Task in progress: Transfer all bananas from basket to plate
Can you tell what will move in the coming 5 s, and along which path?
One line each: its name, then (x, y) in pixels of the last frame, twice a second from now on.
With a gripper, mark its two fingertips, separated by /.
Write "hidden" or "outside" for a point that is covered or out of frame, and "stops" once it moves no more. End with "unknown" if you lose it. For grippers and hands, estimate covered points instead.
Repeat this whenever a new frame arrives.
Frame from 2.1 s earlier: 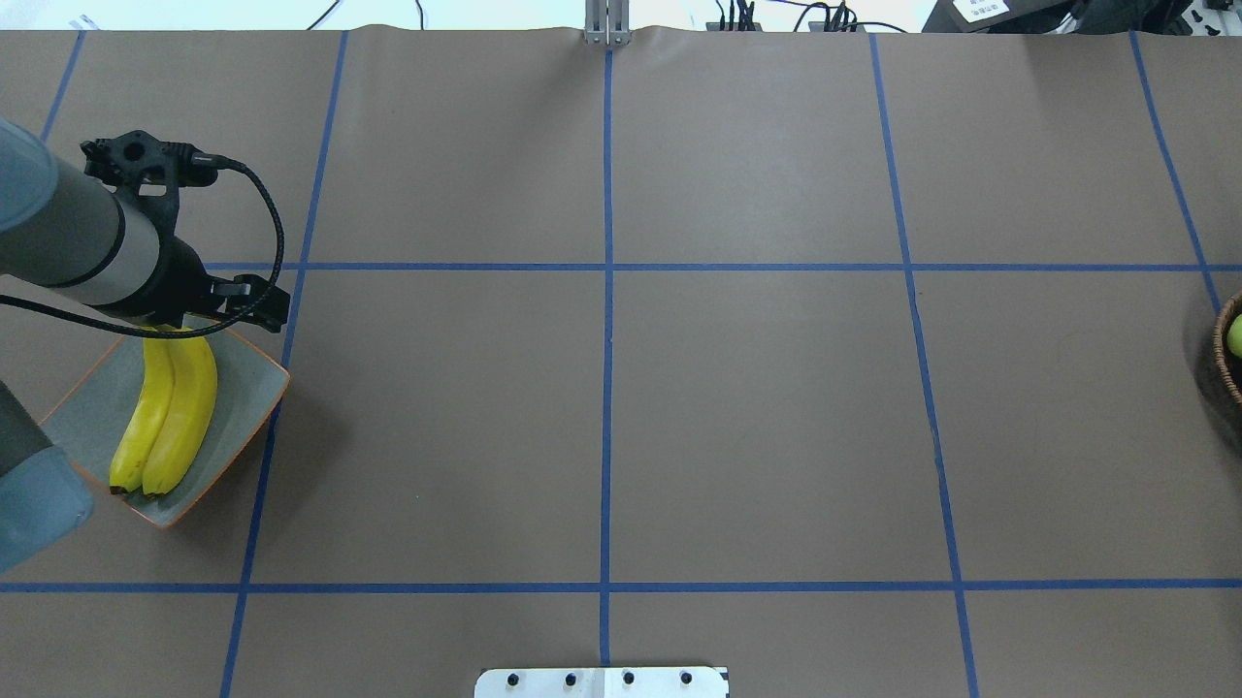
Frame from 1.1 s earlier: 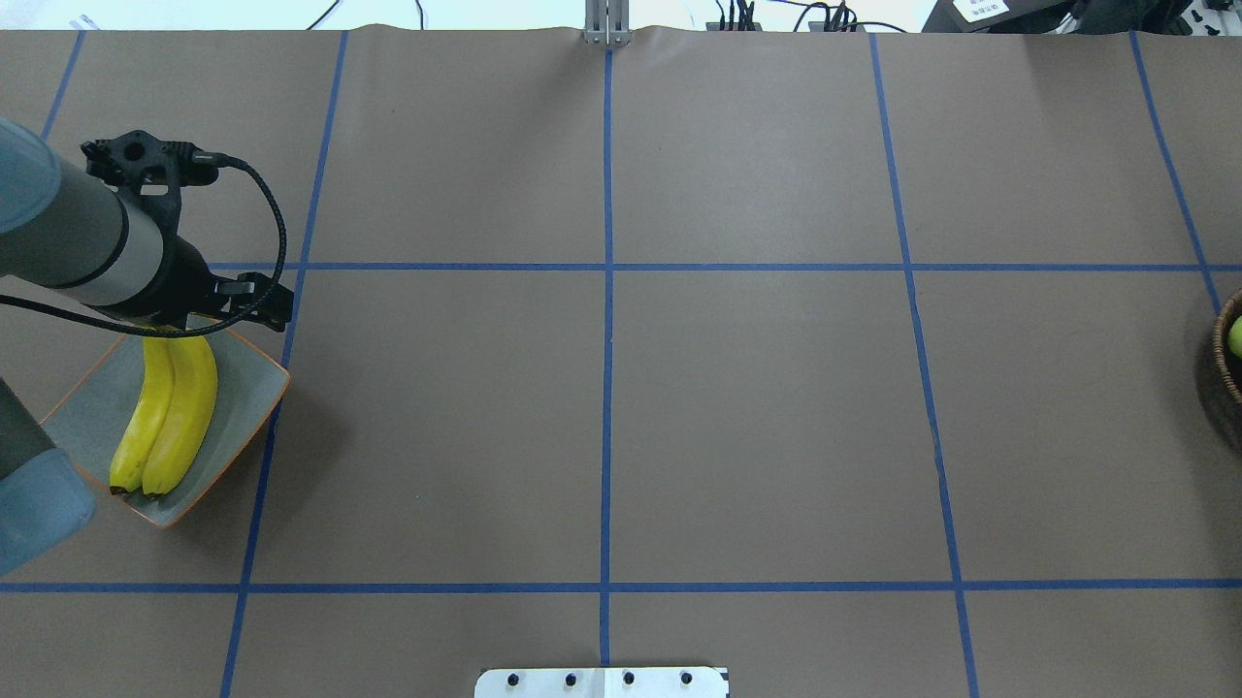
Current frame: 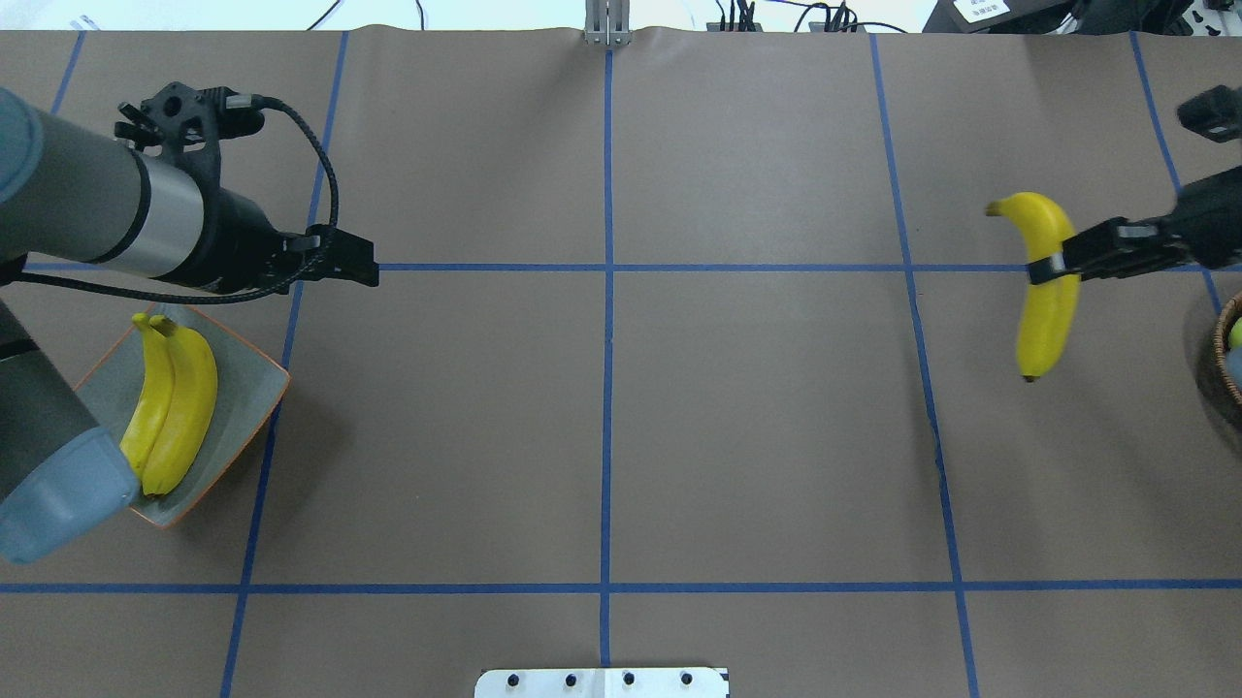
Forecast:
yellow banana: (1048, 279) (802, 276) (720, 301) (658, 331) (630, 341) (607, 351) (587, 352) (578, 354) (574, 357) (530, 357) (414, 339)
robot's left gripper: (288, 284)/(371, 278) (360, 262)/(442, 256) (456, 287)/(528, 291) (511, 335)/(578, 349) (536, 368)/(601, 387) (550, 380)/(616, 400) (555, 383)/(620, 404) (571, 388)/(616, 402) (583, 392)/(610, 399) (541, 394)/(570, 397) (407, 375)/(440, 383)
robot's right gripper: (1030, 275)/(1050, 277) (773, 257)/(798, 269) (675, 291)/(703, 303) (634, 317)/(662, 329) (599, 327)/(629, 338) (580, 338)/(611, 348) (557, 336)/(589, 346) (546, 340)/(578, 350) (537, 334)/(585, 349) (584, 315)/(649, 340) (619, 307)/(681, 333)

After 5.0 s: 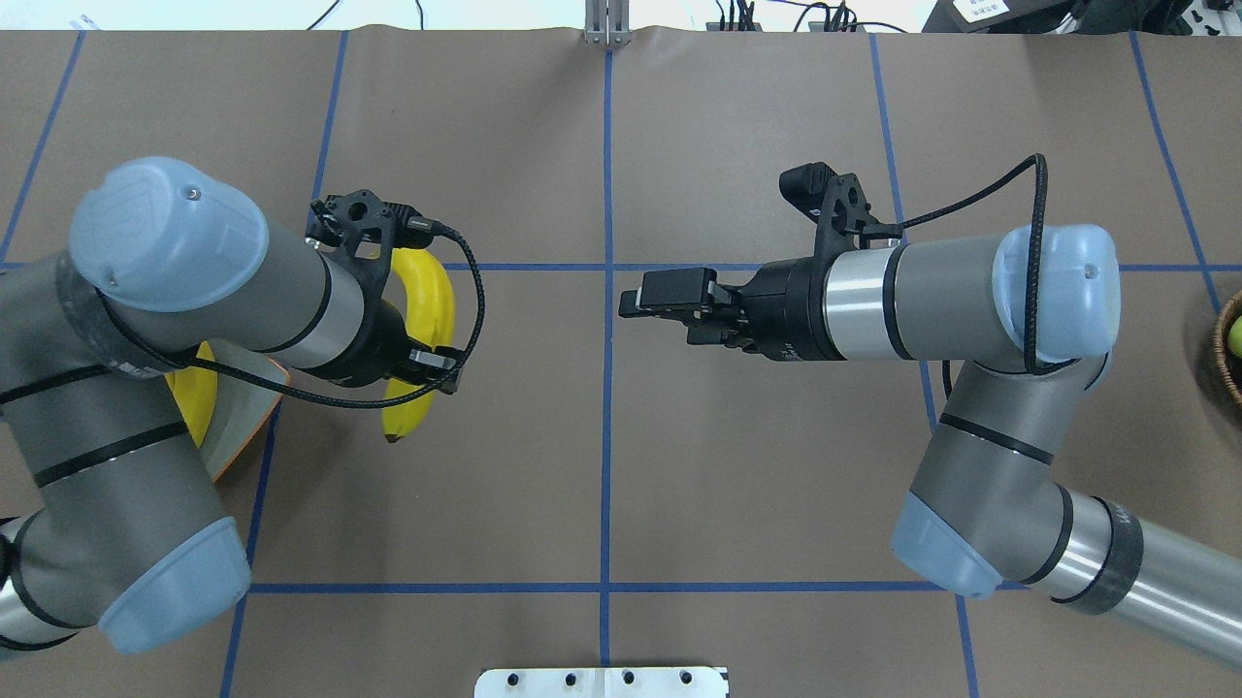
yellow banana: (423, 337) (296, 360) (234, 364) (221, 367) (209, 372) (204, 378) (207, 385) (214, 401) stops
robot's left gripper: (417, 375)/(450, 382) (275, 383)/(311, 394) (202, 407)/(239, 423) (180, 408)/(213, 425) (157, 404)/(190, 423) (145, 414)/(176, 433) (150, 422)/(180, 441) (152, 431)/(184, 452) (147, 409)/(222, 457) (194, 381)/(276, 427) (247, 380)/(333, 418)
robot's right gripper: (618, 307)/(680, 332) (625, 319)/(686, 343) (619, 332)/(680, 355) (616, 342)/(678, 364) (612, 349)/(674, 370) (609, 352)/(671, 373) (609, 351)/(671, 372) (607, 352)/(669, 373) (608, 353)/(669, 374) (656, 352)/(714, 373) (805, 318)/(861, 336)

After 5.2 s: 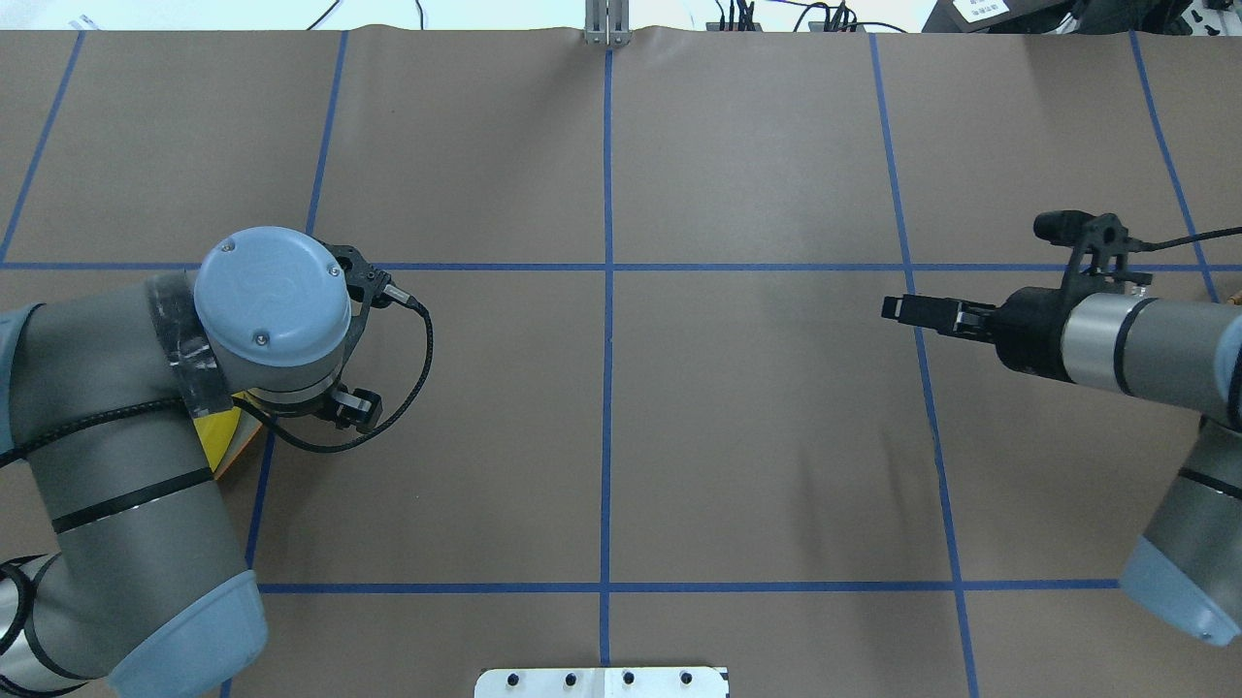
robot's left gripper: (254, 382)/(340, 418) (265, 381)/(351, 415) (271, 383)/(356, 415) (289, 383)/(373, 410) (292, 383)/(377, 409) (294, 384)/(378, 410) (297, 384)/(381, 410) (299, 384)/(383, 409) (303, 383)/(387, 407) (308, 383)/(392, 405) (317, 377)/(402, 399)
robot's right gripper: (885, 305)/(943, 316) (1108, 260)/(1166, 255) outside outside outside outside outside outside outside outside outside

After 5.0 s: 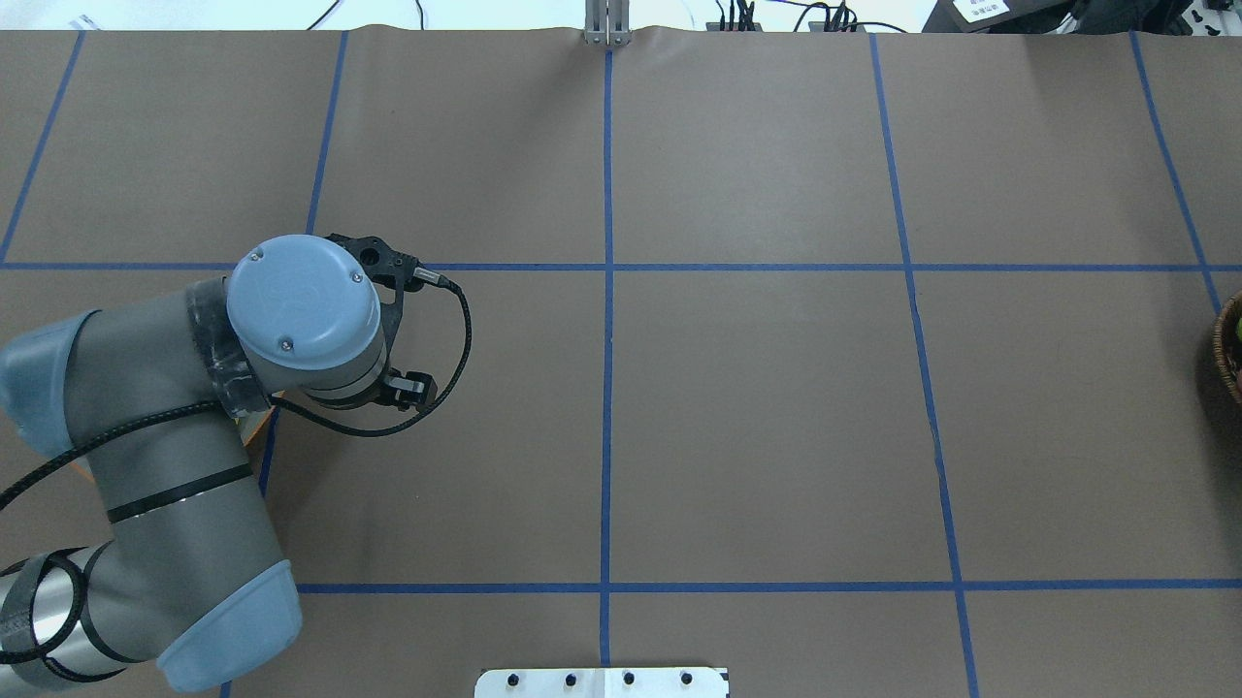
greenish-yellow banana: hidden hidden (944, 254) (777, 298) (697, 339) (658, 363) (633, 377) (613, 390) (604, 399) (598, 403) (577, 399)
robot's left gripper: (315, 379)/(400, 401) (351, 342)/(436, 358) (411, 318)/(493, 331) (485, 313)/(559, 327) (541, 352)/(611, 369) (555, 390)/(625, 406) (564, 413)/(633, 428) (572, 415)/(641, 429) (579, 416)/(644, 427) (604, 421)/(632, 424) (585, 423)/(614, 425)
robot's right gripper: outside (1133, 213)/(1154, 213) (912, 221)/(934, 223) (757, 264)/(780, 264) (677, 302)/(702, 300) (636, 328)/(660, 323) (614, 332)/(639, 326) (589, 348)/(614, 341) (579, 353)/(604, 345) (572, 355)/(608, 344) (596, 361)/(652, 341)

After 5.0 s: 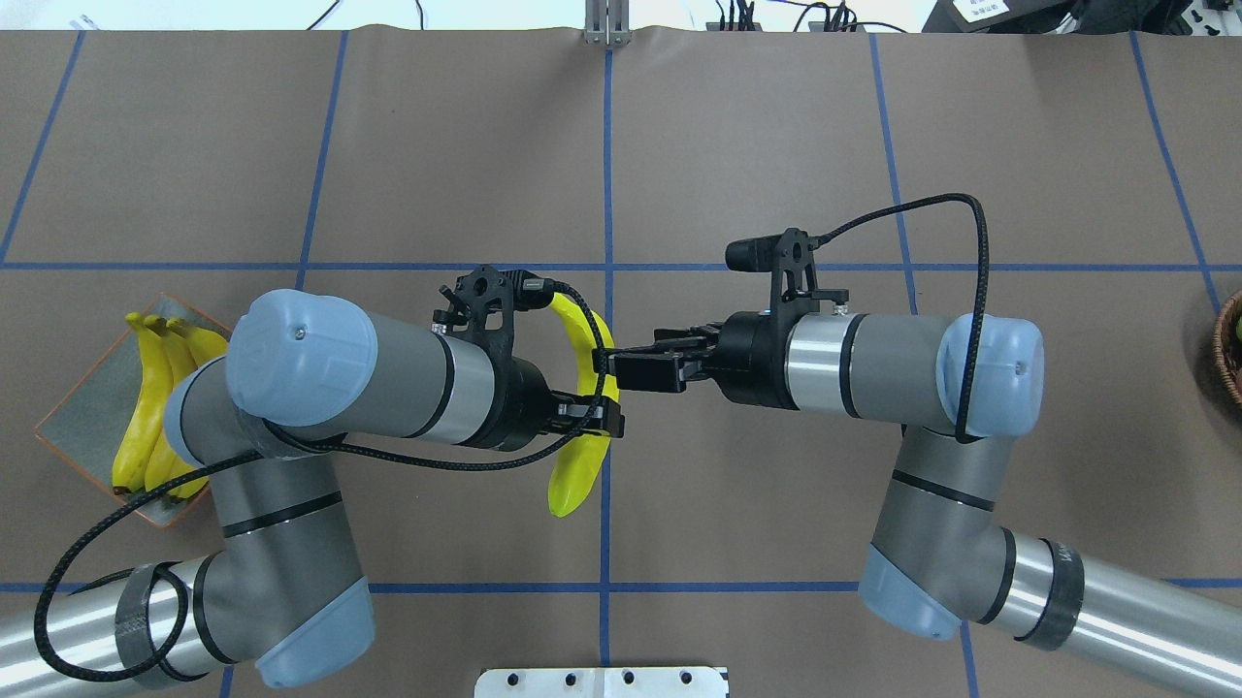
greenish-yellow banana: (586, 401) (452, 370) (249, 336) (83, 314) (64, 329) (75, 357) (85, 381) (94, 393) (104, 406) (111, 414) (115, 415)
robot's left gripper: (589, 423)/(618, 425) (457, 393)/(489, 392) (241, 352)/(274, 351) (74, 338)/(109, 340) (58, 355)/(92, 356) (68, 375)/(103, 375) (76, 409)/(109, 410) (80, 430)/(113, 431) (85, 433)/(118, 434) (71, 425)/(131, 427) (76, 410)/(156, 412)
robot's right gripper: (591, 360)/(648, 340) (671, 357)/(724, 341) (760, 346)/(813, 335) (802, 326)/(856, 318) (807, 325)/(861, 318) (809, 325)/(863, 318) (809, 323)/(863, 316) (809, 321)/(863, 315) (809, 319)/(864, 313) (809, 318)/(863, 313) (836, 317)/(891, 313)

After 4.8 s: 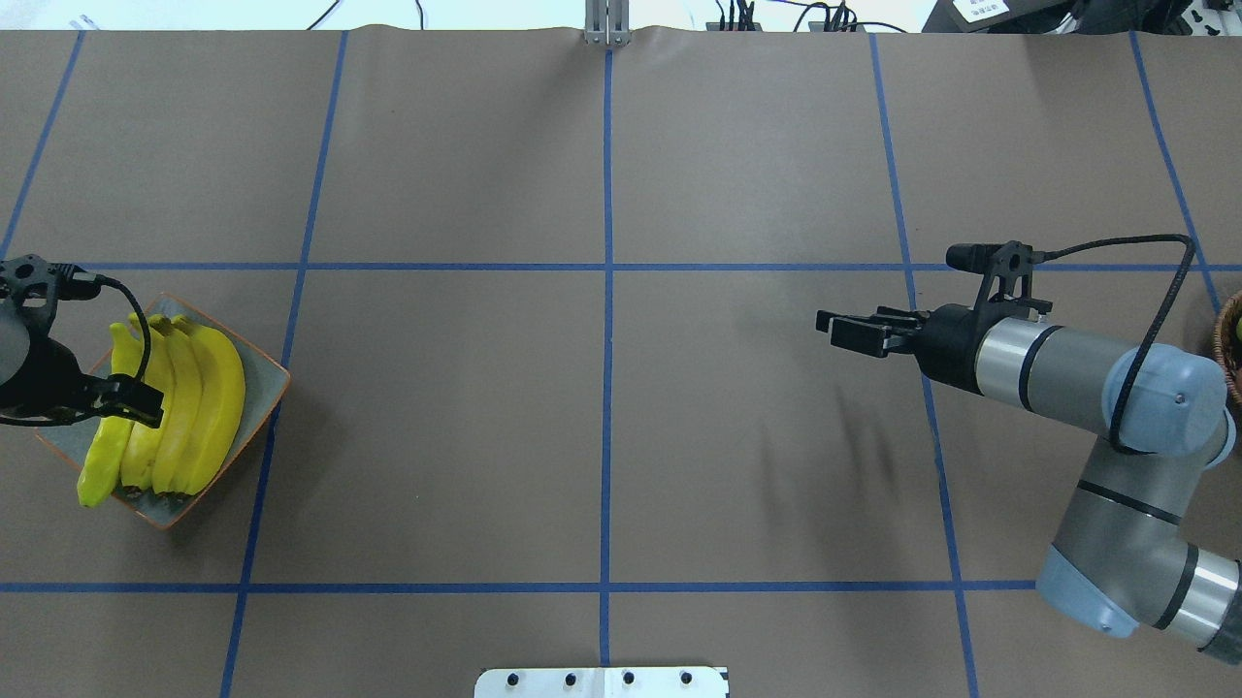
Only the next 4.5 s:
robot's left gripper: (74, 416)/(155, 420) (49, 369)/(128, 372) outside/(49, 316) outside outside outside outside outside outside outside
robot's right gripper: (815, 318)/(869, 314) (934, 294)/(987, 293) (1070, 262)/(1133, 252) (1187, 252)/outside outside outside outside outside outside outside

